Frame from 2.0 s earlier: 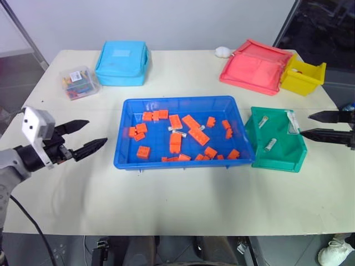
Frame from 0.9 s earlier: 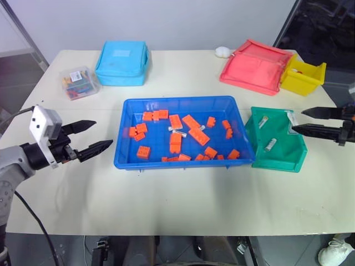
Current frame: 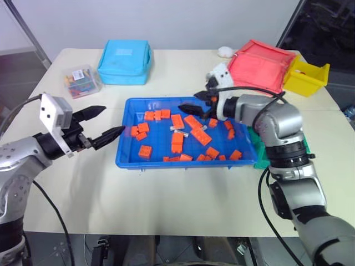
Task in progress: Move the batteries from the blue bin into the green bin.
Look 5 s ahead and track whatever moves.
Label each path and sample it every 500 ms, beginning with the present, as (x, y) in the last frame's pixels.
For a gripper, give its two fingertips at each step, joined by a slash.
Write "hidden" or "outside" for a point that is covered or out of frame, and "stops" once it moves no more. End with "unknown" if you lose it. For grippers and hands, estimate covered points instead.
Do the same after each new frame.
white battery: (181, 134) (179, 134) (179, 134) (179, 134) (179, 134) (179, 134) (179, 134) (179, 134) (180, 134) (176, 141) (175, 140)
orange cube block: (177, 139) (175, 139) (175, 139) (175, 139) (174, 139) (170, 138) (166, 140) (159, 144) stops
small orange block: (176, 149) (175, 149) (175, 149) (175, 149) (175, 149) (177, 147) (176, 147) (179, 140) (179, 140) (177, 146) (177, 146)
long orange block: (201, 136) (199, 136) (199, 136) (199, 136) (199, 140) (199, 143) (199, 142) (198, 142) (199, 142) (200, 147) (199, 147)
right gripper: (194, 95)/(178, 107) (181, 122)/(169, 138) (186, 122)/(176, 141) (191, 123)/(184, 144) (185, 124)/(180, 145) (182, 126)/(176, 139) (177, 126)/(173, 145) (182, 120)/(176, 137) (182, 124)/(176, 141) (179, 108)/(171, 124) (174, 126)/(167, 141)

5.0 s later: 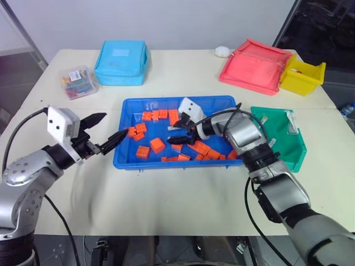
white battery: (175, 140) hidden hidden (168, 134) (168, 134) (169, 137) (189, 84) (247, 115) (263, 126) (267, 129) hidden
small orange block: (177, 146) (177, 144) (176, 140) (179, 139) (178, 139) (183, 146) (186, 146) (186, 146) stops
left gripper: (107, 114)/(129, 130) (106, 114)/(129, 129) (106, 114)/(129, 128) (106, 112)/(129, 127) (106, 112)/(129, 127) (106, 113)/(129, 127) (123, 111)/(141, 132) (140, 112)/(151, 134) (144, 110)/(154, 133) (136, 110)/(148, 131) (129, 113)/(144, 132)
right gripper: (174, 126)/(167, 141) (169, 135)/(166, 141) (168, 132)/(165, 140) (170, 126)/(167, 142) (166, 128)/(165, 143) (166, 134)/(165, 141) (187, 81)/(186, 89) (256, 108)/(248, 118) (291, 110)/(274, 127) (223, 85)/(209, 101) (192, 115)/(181, 130)

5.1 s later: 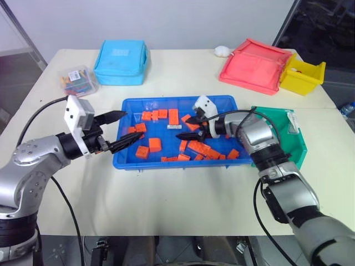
white battery: (174, 127) (173, 128) (171, 128) (193, 115) (252, 105) (266, 136) (267, 141) hidden hidden hidden hidden
white battery: (201, 134) hidden hidden (203, 134) (203, 134) (202, 134) (203, 134) (205, 134) (206, 134) (205, 134) (217, 127)
flat orange block: (191, 122) hidden hidden (197, 121) (198, 121) (197, 121) (198, 121) stops
left gripper: (128, 113)/(144, 132) (126, 113)/(142, 133) (125, 114)/(142, 134) (132, 113)/(146, 134) (154, 111)/(163, 134) (159, 113)/(166, 136) (148, 110)/(159, 131) (142, 112)/(156, 132) (139, 112)/(155, 132) (139, 111)/(155, 130) (144, 111)/(158, 132)
right gripper: (185, 121)/(176, 136) (181, 124)/(174, 135) (178, 127)/(174, 134) (200, 115)/(196, 121) (263, 103)/(256, 110) (283, 113)/(268, 124) (243, 102)/(227, 116) (224, 119)/(211, 133) (213, 126)/(202, 140) (207, 127)/(198, 141) (220, 120)/(211, 132)

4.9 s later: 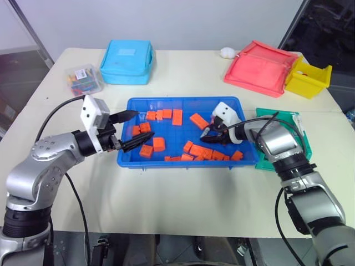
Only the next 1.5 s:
white battery: hidden (271, 142) (269, 138) (268, 134)
white battery: (205, 134) (265, 99) (274, 128) (276, 152)
left gripper: (139, 112)/(154, 132) (166, 103)/(174, 129) (161, 96)/(170, 121) (149, 85)/(161, 106)
right gripper: (207, 127)/(200, 139) (270, 93)/(255, 107) (288, 99)/(271, 112) (303, 94)/(282, 106)

